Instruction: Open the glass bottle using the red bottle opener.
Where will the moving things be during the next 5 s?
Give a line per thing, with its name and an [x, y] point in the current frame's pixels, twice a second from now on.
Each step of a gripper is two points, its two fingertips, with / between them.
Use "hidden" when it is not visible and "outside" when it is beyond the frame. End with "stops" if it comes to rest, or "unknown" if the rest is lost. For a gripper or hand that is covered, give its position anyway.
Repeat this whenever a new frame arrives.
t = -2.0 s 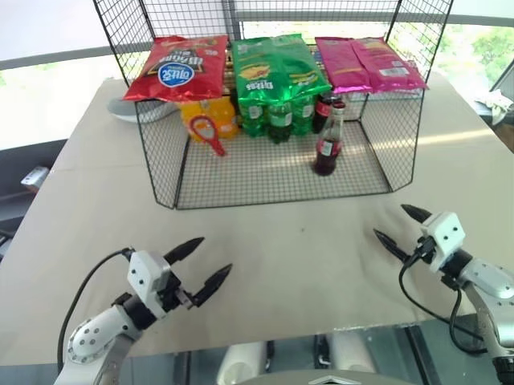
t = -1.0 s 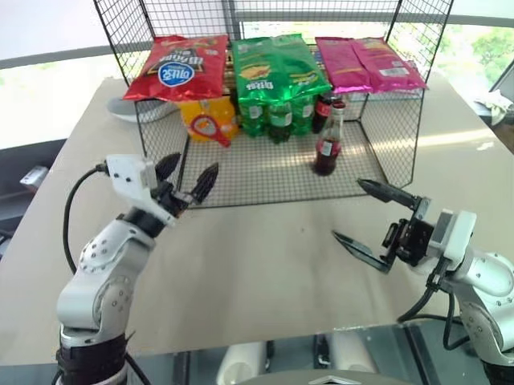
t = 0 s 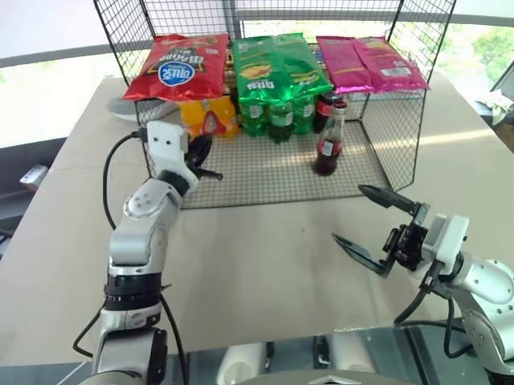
red bottle opener: [210, 126] [214, 130] [220, 127] [259, 142] [286, 179] [296, 194] [292, 195] [292, 194] [295, 190] [298, 175] [295, 175]
left gripper: [207, 135]/[212, 135] [211, 140]/[216, 140] [214, 139]/[218, 140] [235, 161]/[244, 168] [251, 173]/[265, 186] [252, 188]/[268, 203] [246, 199]/[263, 214] [272, 198]/[285, 211] [287, 195]/[297, 206] [284, 185]/[291, 194] [277, 193]/[281, 198]
right gripper: [358, 186]/[332, 233] [355, 188]/[331, 235] [346, 190]/[324, 231] [337, 195]/[316, 228] [332, 197]/[310, 226] [317, 198]/[296, 223] [302, 211]/[283, 236] [332, 214]/[312, 247] [348, 212]/[327, 249] [332, 203]/[310, 233] [323, 176]/[310, 195]

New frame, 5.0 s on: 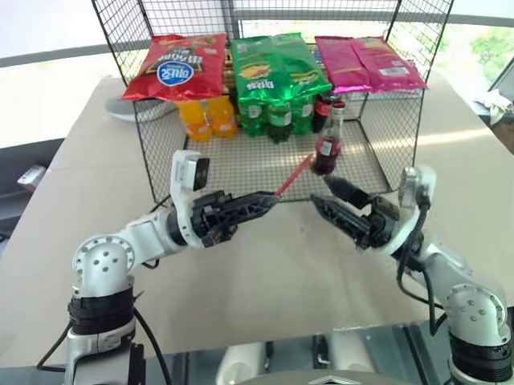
red bottle opener: [295, 175] [300, 183] [300, 176] [300, 175] [301, 197] [291, 222] [281, 229] [283, 229] [287, 229] [284, 229] [282, 229]
left gripper: [277, 193]/[281, 198] [284, 191]/[289, 204] [284, 183]/[287, 199] [284, 183]/[289, 198] [259, 178]/[269, 201] [271, 184]/[277, 202] [285, 200]/[288, 204] [270, 200]/[275, 216] [259, 217]/[270, 232] [260, 221]/[271, 234] [255, 219]/[266, 231]
right gripper: [323, 176]/[310, 195] [310, 186]/[297, 199] [286, 185]/[279, 190] [287, 184]/[283, 186] [292, 205]/[288, 209] [286, 231]/[281, 234] [275, 237]/[271, 241] [279, 221]/[275, 225] [295, 233]/[282, 254] [293, 234]/[280, 255] [289, 235]/[276, 257]

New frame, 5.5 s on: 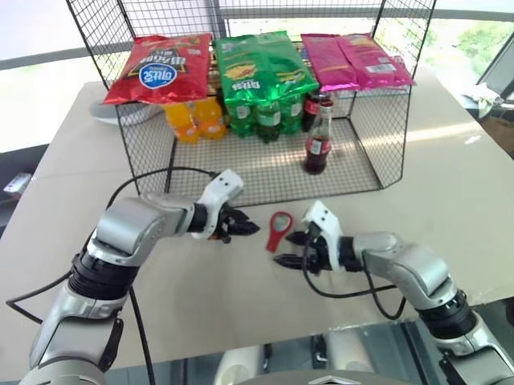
red bottle opener: [279, 229] [281, 227] [283, 224] [287, 219] [301, 209] [299, 205] [299, 204] [300, 206] [298, 221] [290, 224] [289, 216]
red metal bottle cap: [326, 103] [330, 103] [333, 103] [338, 103] [337, 103] [337, 103] [337, 103] [337, 103] [328, 103] stops
left gripper: [249, 217]/[260, 229] [254, 214]/[269, 235] [262, 217]/[274, 239] [269, 221]/[274, 229] [283, 213]/[287, 222] [283, 210]/[286, 220] [284, 206]/[287, 218] [288, 200]/[292, 216] [285, 195]/[289, 205] [291, 201]/[294, 208] [293, 204]/[299, 212]
right gripper: [284, 237]/[272, 258] [288, 239]/[279, 263] [304, 235]/[293, 257] [316, 226]/[300, 241] [308, 209]/[291, 221] [303, 206]/[294, 211] [300, 204]/[295, 206] [302, 205]/[297, 208] [299, 220]/[295, 225] [292, 222]/[288, 227] [290, 216]/[286, 222]

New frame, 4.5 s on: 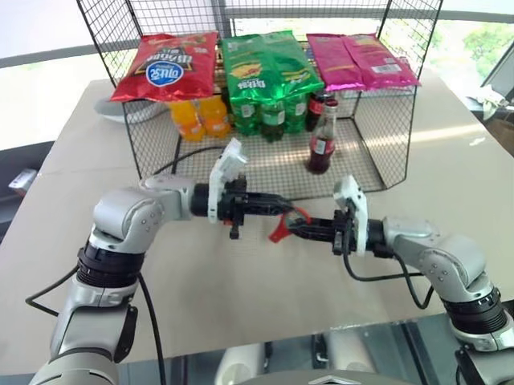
red bottle opener: [290, 224] [289, 216] [288, 218] [286, 218] [292, 197] [297, 161] [297, 157] [296, 155] [333, 184] [362, 188] [368, 189]
left gripper: [291, 201]/[294, 208] [293, 204]/[299, 212] [290, 193]/[301, 214] [293, 200]/[299, 210] [295, 180]/[299, 185] [296, 144]/[300, 148] [296, 140]/[299, 144] [291, 140]/[296, 140] [284, 148]/[308, 171] [322, 138]/[342, 151] [325, 135]/[347, 142]
right gripper: [292, 222]/[288, 227] [290, 216]/[286, 222] [289, 218]/[285, 222] [288, 219]/[282, 226] [295, 203]/[281, 220] [294, 181]/[276, 189] [287, 175]/[276, 180] [281, 172]/[275, 174] [324, 199]/[318, 201] [352, 201]/[345, 205] [357, 202]/[350, 205]

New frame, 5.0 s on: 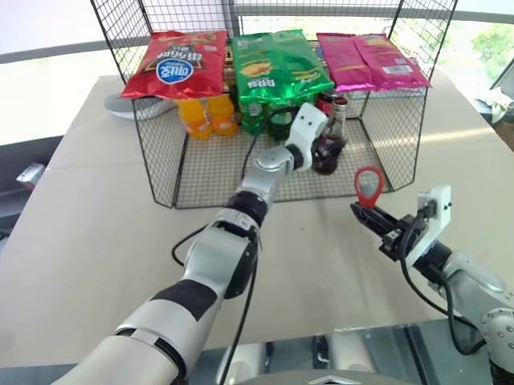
red bottle opener: [368, 189] [369, 187] [363, 179] [349, 172] [329, 163] [312, 164] [306, 165] [306, 164] [306, 164] [309, 166] [309, 168]
glass cola bottle: [331, 140] [328, 161] [305, 186] [298, 199] stops
red metal bottle cap: [341, 101] [332, 121] [308, 149] [302, 167] [295, 165] [294, 165] [295, 166] [296, 166] stops
left gripper: [325, 135]/[347, 142] [324, 148]/[343, 169] [300, 168]/[320, 194] [293, 173]/[314, 205] [294, 180]/[309, 203] stops
right gripper: [357, 202]/[350, 205] [358, 200]/[352, 202] [356, 192]/[349, 195] [348, 184]/[340, 188] [335, 165]/[328, 171] [322, 157]/[320, 167] [318, 154]/[316, 164] [318, 149]/[316, 158] [318, 145]/[316, 153] [321, 152]/[320, 161] [323, 156]/[321, 165]

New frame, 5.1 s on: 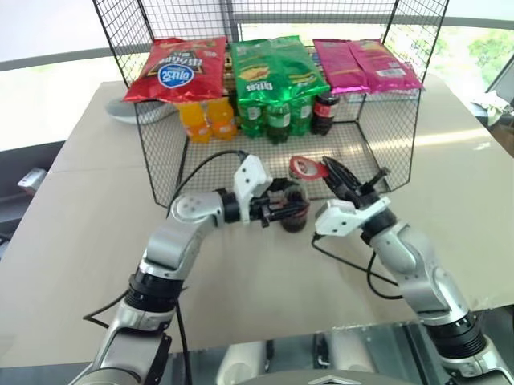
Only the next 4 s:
red bottle opener: [309, 168] [305, 168] [305, 168] [308, 165] [304, 160] [341, 133] [345, 209] [344, 217] [342, 219]
red metal bottle cap: [299, 167] [295, 167] [295, 167] [299, 166] [299, 163] [269, 232] stops
left gripper: [296, 183]/[309, 205] [293, 183]/[307, 204] [294, 183]/[308, 204] [297, 183]/[311, 204] [298, 182]/[312, 203] [299, 182]/[313, 204] [297, 183]/[312, 205] [295, 182]/[313, 210] [293, 180]/[313, 215]
right gripper: [323, 156]/[321, 166] [318, 158]/[317, 168] [317, 158]/[316, 167] [320, 148]/[320, 156] [315, 141]/[316, 149] [356, 124]/[353, 136] [344, 221]/[337, 225] [359, 219]/[341, 229] [376, 208]/[348, 226]

